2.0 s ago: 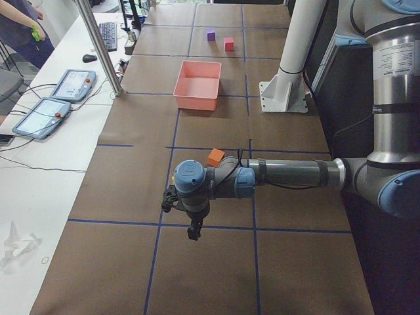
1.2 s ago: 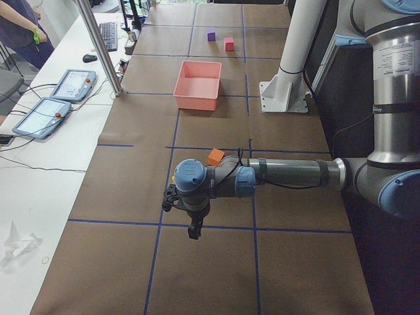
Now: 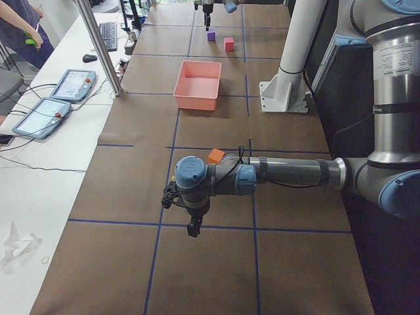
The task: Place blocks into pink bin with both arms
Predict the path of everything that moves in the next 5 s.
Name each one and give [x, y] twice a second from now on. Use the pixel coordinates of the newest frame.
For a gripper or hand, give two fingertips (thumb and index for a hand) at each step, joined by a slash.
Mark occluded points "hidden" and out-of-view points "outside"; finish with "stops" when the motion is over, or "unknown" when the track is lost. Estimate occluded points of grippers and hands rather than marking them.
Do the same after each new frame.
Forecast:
purple block: [211, 36] [211, 36] [211, 36] [210, 35] [207, 38] [204, 54] [202, 71] [200, 80] stops
hand on the left: [39, 40]/[38, 49] [40, 39]/[40, 48] [41, 39]/[42, 47] [43, 38]/[44, 46] [42, 38]/[42, 47] [35, 43]/[33, 52] [28, 49]/[24, 57] [24, 59]/[20, 68] [23, 64]/[19, 73] outside outside
hand on the right: [42, 12]/[41, 18] [41, 12]/[40, 17] [39, 12]/[38, 17] [38, 12]/[38, 17] [40, 14]/[40, 19] [42, 18]/[40, 24] [43, 22]/[41, 28] [40, 27]/[38, 34] [36, 32]/[33, 38] [34, 33]/[31, 39] [33, 34]/[30, 38]
robot's left gripper: [198, 232]/[205, 209] [198, 232]/[205, 209] [198, 233]/[206, 210] [198, 233]/[206, 210] [198, 233]/[206, 210] [198, 232]/[205, 209] [197, 231]/[205, 209] [188, 223]/[197, 202] [164, 203]/[178, 185] [168, 187]/[184, 175] [167, 189]/[183, 177]
robot's right gripper: [208, 31]/[207, 25] [211, 35]/[209, 29] [213, 39]/[211, 33] [213, 39]/[211, 35] [207, 37]/[206, 32] [199, 46]/[200, 41] [200, 65]/[202, 59] [197, 64]/[200, 56] [188, 48]/[190, 41] [184, 25]/[183, 18] [192, 9]/[189, 3]

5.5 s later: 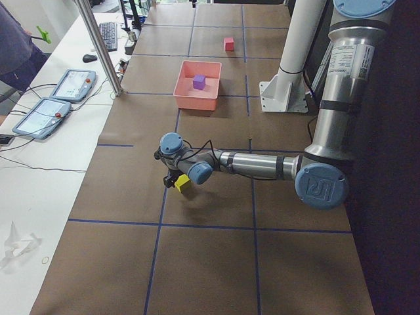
yellow block: [182, 182] [182, 182] [181, 165] [179, 138] [177, 111] [195, 77] [199, 83] [202, 90] stops
hand on the left: outside outside outside outside outside outside outside [28, 51]/[30, 60] [28, 58]/[29, 66] [28, 68]/[28, 76] [28, 72]/[28, 80]
robot's left gripper: [174, 186]/[188, 174] [178, 187]/[192, 175] [180, 181]/[190, 173] [174, 161]/[182, 153] [175, 116]/[181, 108] [196, 81]/[198, 74] [200, 78]/[202, 67] [200, 80]/[202, 69] stops
robot's right gripper: [195, 8]/[191, 2] [195, 8]/[192, 2] [196, 8]/[192, 2] [197, 8]/[194, 2] [204, 7]/[201, 2] [205, 7]/[202, 1] [207, 14]/[205, 8] [216, 32]/[215, 26] [223, 40]/[222, 34] [227, 44]/[225, 38] [231, 47]/[228, 40]

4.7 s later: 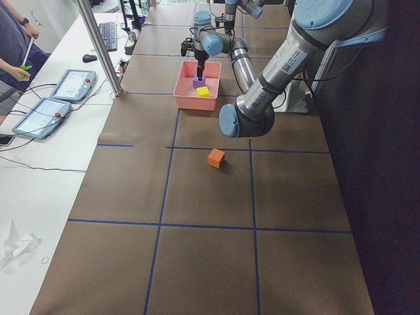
red block: hidden hidden [220, 40] [218, 48] [214, 61] [209, 74] stops
robot's left gripper: [200, 81]/[203, 70] [200, 81]/[203, 70] [200, 89]/[206, 78] [196, 103]/[205, 92] [191, 115]/[202, 103] [193, 125]/[204, 113] [199, 145]/[209, 133] [202, 154]/[210, 140] [207, 157]/[214, 143] [210, 162]/[217, 148] [213, 165]/[220, 153]
robot's right gripper: [229, 46]/[227, 39] [231, 47]/[229, 42] [227, 42]/[225, 38] [211, 48]/[212, 43] [209, 59]/[211, 52] [210, 57]/[212, 49] [204, 44]/[205, 36] [204, 26]/[202, 19] [205, 20]/[203, 14] stops

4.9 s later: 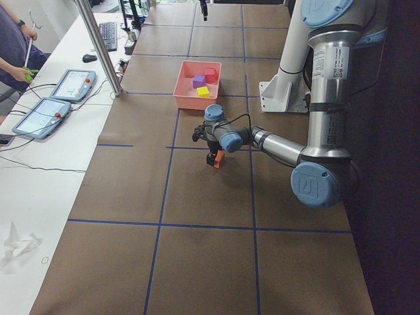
orange block: [216, 158] [217, 155] [214, 141] [203, 105] [196, 91] [191, 90] [185, 89] stops
hand on the left: [30, 73]/[30, 81] [26, 75]/[26, 84] [23, 77]/[24, 86] [24, 78]/[25, 87] [24, 78]/[25, 87] [25, 78]/[25, 86] [25, 77]/[24, 85] [25, 77]/[24, 85] [24, 77]/[24, 84] [25, 70]/[26, 77] [27, 60]/[30, 66]
hand on the right: [36, 33]/[33, 41] [38, 34]/[35, 41] [40, 34]/[36, 41] [38, 34]/[35, 41] [37, 33]/[34, 40] [37, 33]/[34, 40] [37, 33]/[34, 39] [37, 34]/[34, 40] [38, 34]/[35, 42] [37, 28]/[34, 35] [35, 17]/[33, 24]
robot's left gripper: [213, 165]/[220, 152] [214, 165]/[220, 154] [213, 153]/[218, 144] [202, 113]/[205, 105] [192, 79]/[193, 72] [187, 76]/[190, 66] [183, 97]/[188, 86] [167, 139]/[177, 125] [174, 199]/[185, 179] [195, 226]/[203, 203] [200, 231]/[206, 207]
robot's right gripper: [206, 21]/[204, 14] [206, 20]/[204, 13] [204, 13]/[201, 6] [208, 3]/outside [213, 2]/outside [216, 1]/outside outside outside stops

